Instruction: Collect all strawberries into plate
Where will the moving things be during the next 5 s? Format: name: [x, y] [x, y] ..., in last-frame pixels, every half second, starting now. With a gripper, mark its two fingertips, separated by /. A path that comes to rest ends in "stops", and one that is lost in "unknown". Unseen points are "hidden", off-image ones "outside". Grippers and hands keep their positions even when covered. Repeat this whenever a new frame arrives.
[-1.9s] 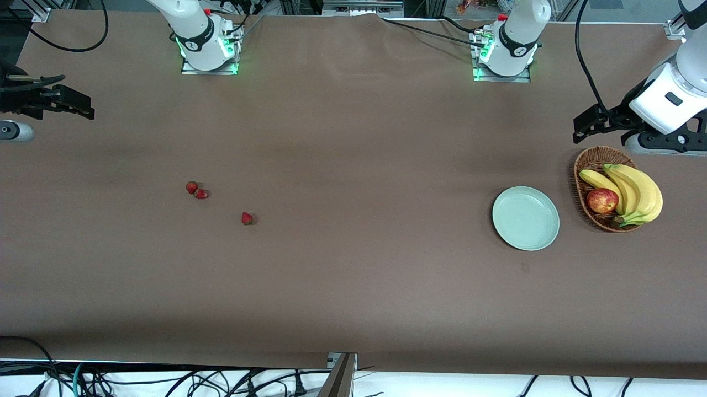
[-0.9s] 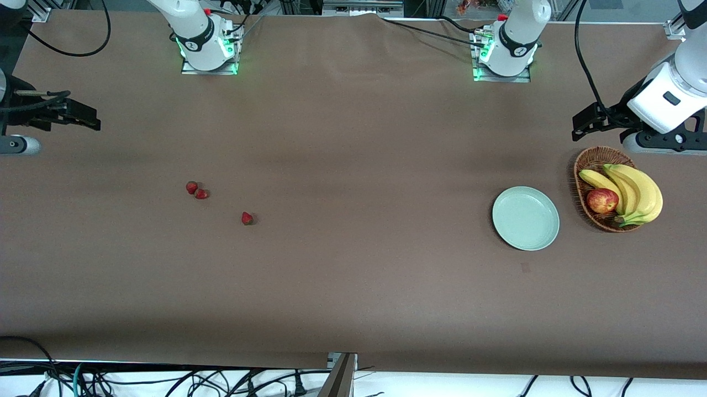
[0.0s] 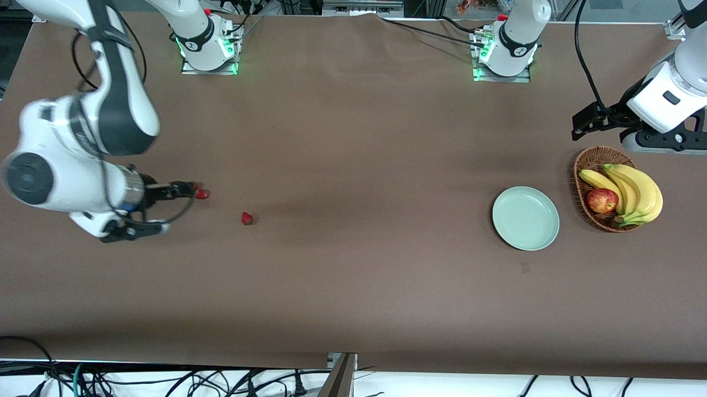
red strawberry: [247, 218] hidden hidden [247, 218] [247, 218] [274, 215] [342, 203] [404, 191] [419, 187] stops
robot's left gripper: [574, 136]/[618, 138] [571, 133]/[615, 136] [565, 131]/[609, 134] [567, 131]/[611, 134] [566, 131]/[610, 134] [540, 119]/[582, 125] [525, 122]/[565, 129] [559, 142]/[601, 145] [553, 155]/[594, 158] [555, 175]/[593, 177] [502, 193]/[534, 196]
robot's right gripper: [155, 200]/[190, 194] [209, 225]/[240, 217] [224, 228]/[252, 220] [228, 223]/[255, 215] [239, 221]/[252, 217] [260, 220]/[270, 218] [347, 198]/[357, 199] [400, 190]/[409, 191] [411, 186]/[425, 186] [365, 207]/[393, 211] [268, 218]/[300, 221]

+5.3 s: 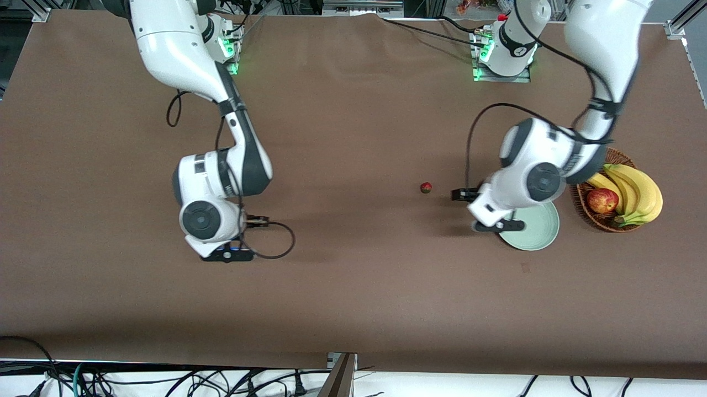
red strawberry: hidden hidden [201, 194] hidden hidden [201, 196] [222, 201] [264, 210] hidden hidden [406, 199]
robot's left gripper: [457, 197]/[487, 197] [415, 190]/[443, 185] [416, 190]/[442, 186] [417, 191]/[437, 187] [422, 191]/[431, 189] [441, 192]/[452, 191] [505, 205]/[516, 209] [525, 211]/[534, 217] [518, 205]/[527, 212] [516, 194]/[542, 211] [503, 178]/[534, 189]
robot's right gripper: [227, 222]/[259, 222] [188, 219]/[219, 215] [182, 211]/[210, 199] [182, 210]/[207, 196] [182, 205]/[207, 190] [190, 200]/[204, 192] [202, 205]/[211, 200] [256, 216]/[266, 213] [334, 206]/[344, 208] [388, 202]/[397, 203] [395, 198]/[412, 200]

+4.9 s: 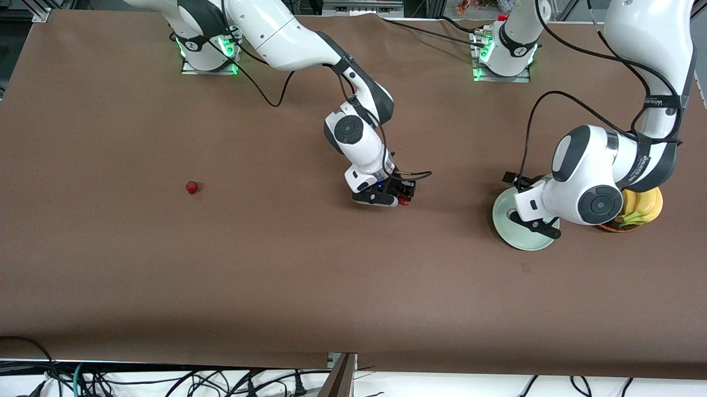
red strawberry: [192, 187] [192, 187] hidden hidden [192, 187] [192, 187] [192, 187] [214, 192] [248, 198] [285, 203] [333, 202]
robot's left gripper: [509, 180]/[539, 192] [488, 183]/[519, 190] [433, 197]/[463, 197] [408, 203]/[435, 200] [402, 197]/[428, 194] [412, 198]/[422, 196] [424, 198]/[433, 196] [455, 204]/[465, 203] [493, 214]/[504, 217] [522, 221]/[531, 227] [517, 218]/[528, 228]
robot's right gripper: [397, 198]/[409, 199] [362, 211]/[391, 214] [259, 217]/[291, 219] [176, 216]/[207, 214] [168, 200]/[197, 199] [176, 186]/[204, 185] [181, 184]/[201, 184] [185, 185]/[198, 184] [202, 197]/[211, 196] [297, 197]/[307, 199] [374, 199]/[384, 202]

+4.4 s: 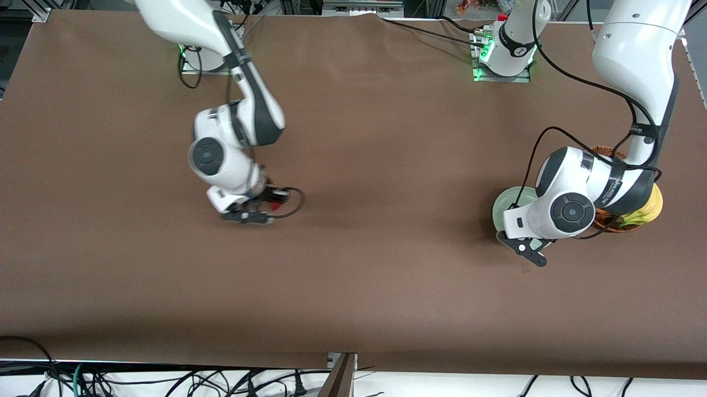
red strawberry: [275, 203] [323, 203] [372, 202] [408, 202] [409, 203] hidden hidden hidden hidden hidden hidden
robot's left gripper: [521, 221]/[530, 227] [518, 220]/[527, 227] [510, 212]/[533, 232] [495, 199]/[522, 214] [466, 201]/[495, 208] [421, 202]/[450, 201] [402, 207]/[430, 202] [403, 205]/[425, 202] [406, 204]/[416, 203] [427, 202]/[438, 201] [504, 204]/[514, 209]
robot's right gripper: [273, 200]/[283, 201] [364, 198]/[373, 201] [402, 194]/[411, 196] [398, 197]/[418, 201] [345, 215]/[375, 219] [259, 219]/[292, 216] [147, 204]/[186, 202] [86, 149]/[130, 148] [56, 110]/[100, 112] stops

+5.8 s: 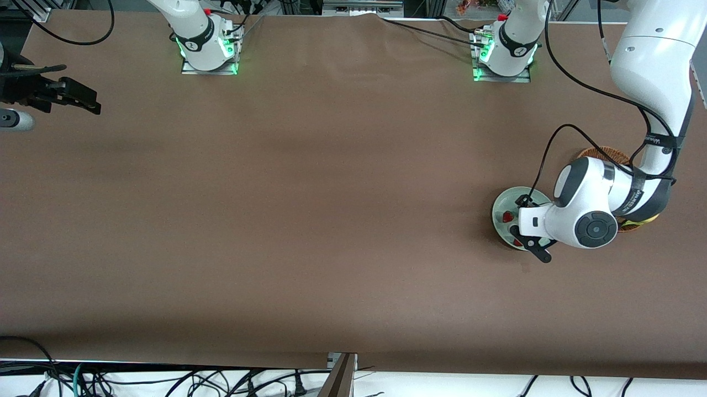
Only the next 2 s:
robot's left gripper: [522, 205]/[540, 221] [523, 188]/[551, 210] [549, 162]/[591, 180] [568, 160]/[614, 168] [570, 143]/[616, 148]

